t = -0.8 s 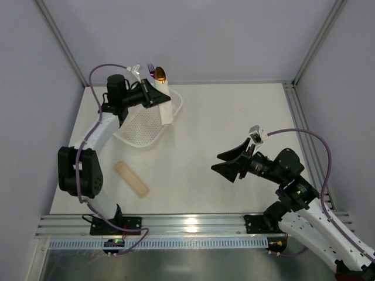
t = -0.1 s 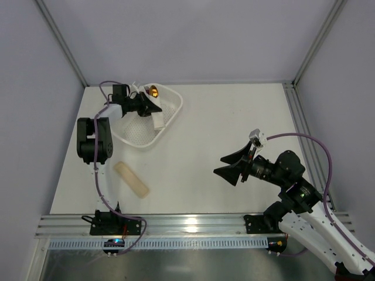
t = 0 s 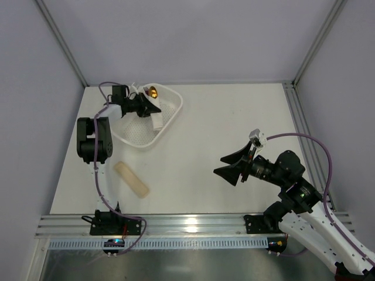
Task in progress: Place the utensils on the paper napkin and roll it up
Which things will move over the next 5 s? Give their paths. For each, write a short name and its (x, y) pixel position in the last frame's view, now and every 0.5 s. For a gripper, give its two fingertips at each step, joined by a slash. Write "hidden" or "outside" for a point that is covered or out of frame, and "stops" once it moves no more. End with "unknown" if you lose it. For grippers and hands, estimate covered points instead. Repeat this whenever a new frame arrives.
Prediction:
rolled white napkin with utensils: (155, 108) (152, 113) (151, 118) (153, 122) (155, 123) (158, 124) (158, 128) (159, 130) (154, 129) stops
robot's left gripper: (160, 112)/(160, 111) (155, 115)/(155, 115) (156, 121)/(157, 120) (158, 126)/(159, 125) (158, 128)/(159, 127) (162, 128)/(163, 127) (162, 134)/(163, 133) (160, 135)/(164, 133) (152, 132)/(159, 128) (145, 123)/(152, 121) (148, 138)/(150, 137)

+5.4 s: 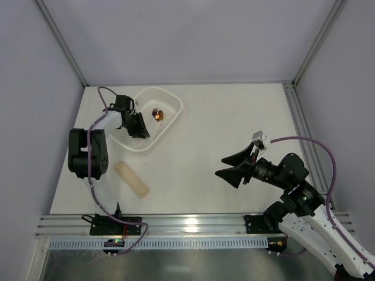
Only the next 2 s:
robot's left gripper: (146, 137)/(149, 136) (146, 121)/(164, 116) (176, 153)/(194, 159) (171, 157)/(188, 163) (171, 157)/(187, 163)
robot's right gripper: (215, 171)/(221, 160) (214, 161)/(226, 152) (239, 142)/(259, 141) (241, 148)/(261, 147) (241, 150)/(261, 150)

